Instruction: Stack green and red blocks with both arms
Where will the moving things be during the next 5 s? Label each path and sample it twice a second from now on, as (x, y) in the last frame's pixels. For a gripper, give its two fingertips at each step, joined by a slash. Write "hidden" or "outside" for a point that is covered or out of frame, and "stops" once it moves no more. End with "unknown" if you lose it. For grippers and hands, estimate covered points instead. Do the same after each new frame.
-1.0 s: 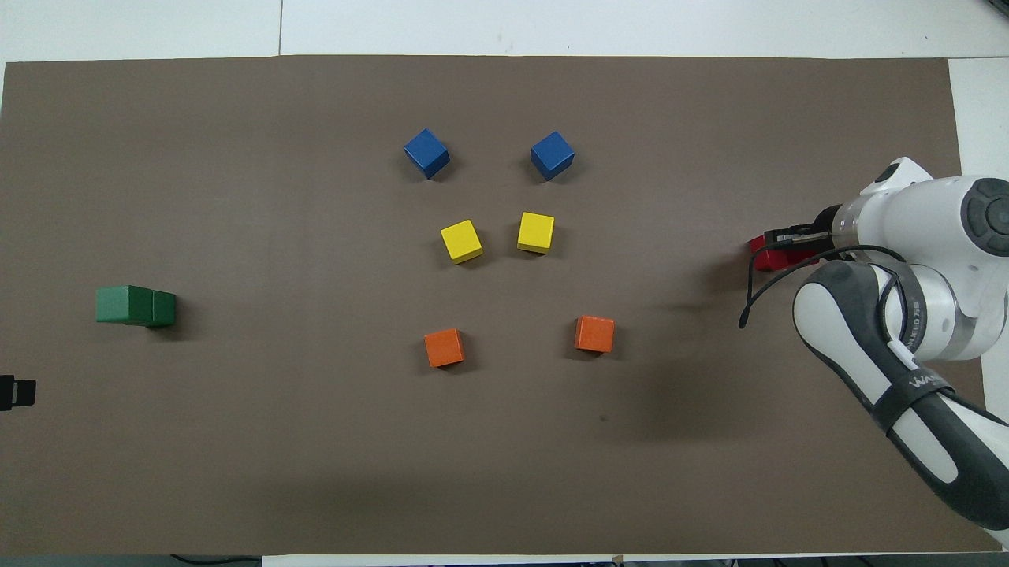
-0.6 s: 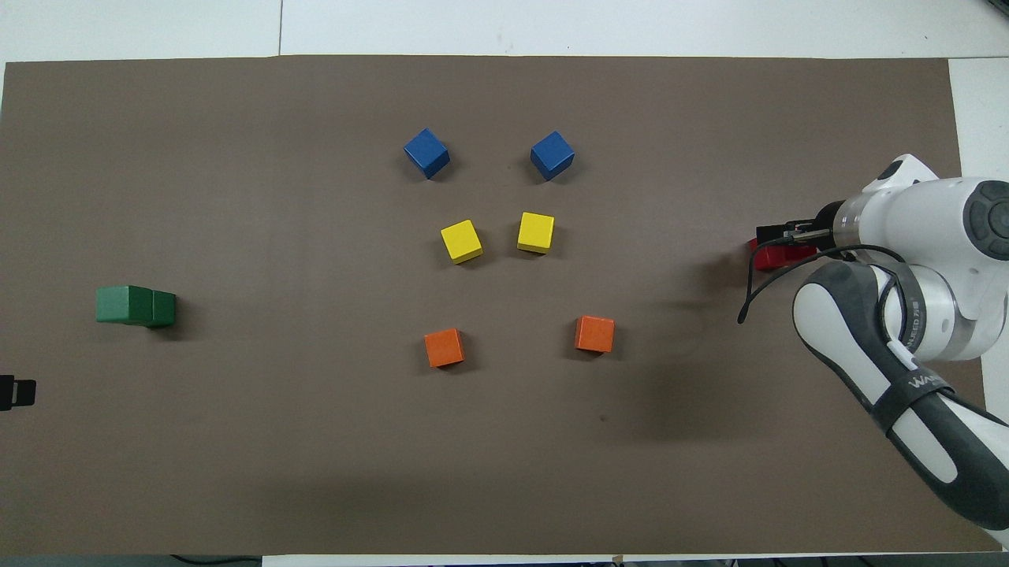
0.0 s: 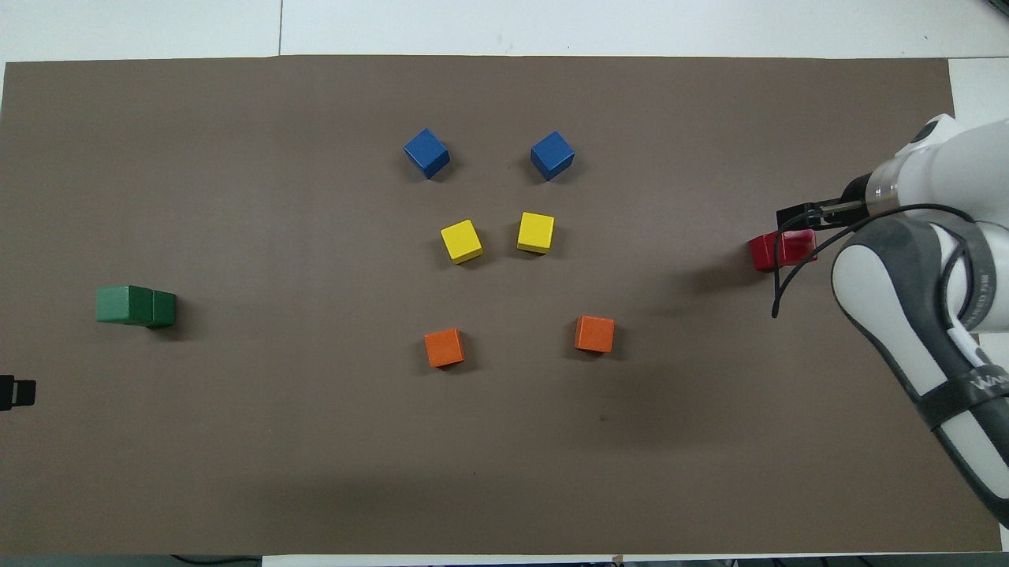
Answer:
robot's left gripper: (21, 393)/outside (21, 393)/outside (21, 393)/outside (21, 393)/outside (21, 393)/outside (21, 393)/outside (23, 393)/outside (14, 394)/outside outside (15, 391)/outside (25, 390)/outside
robot's right gripper: (846, 218)/(783, 224) (898, 204)/(819, 217) (925, 220)/(841, 232) (926, 220)/(842, 231) (925, 222)/(841, 233) (928, 222)/(845, 233) (948, 217)/(863, 226) (968, 211)/(882, 219) (964, 229)/(880, 236) (972, 238)/(887, 245) (977, 243)/(891, 250)

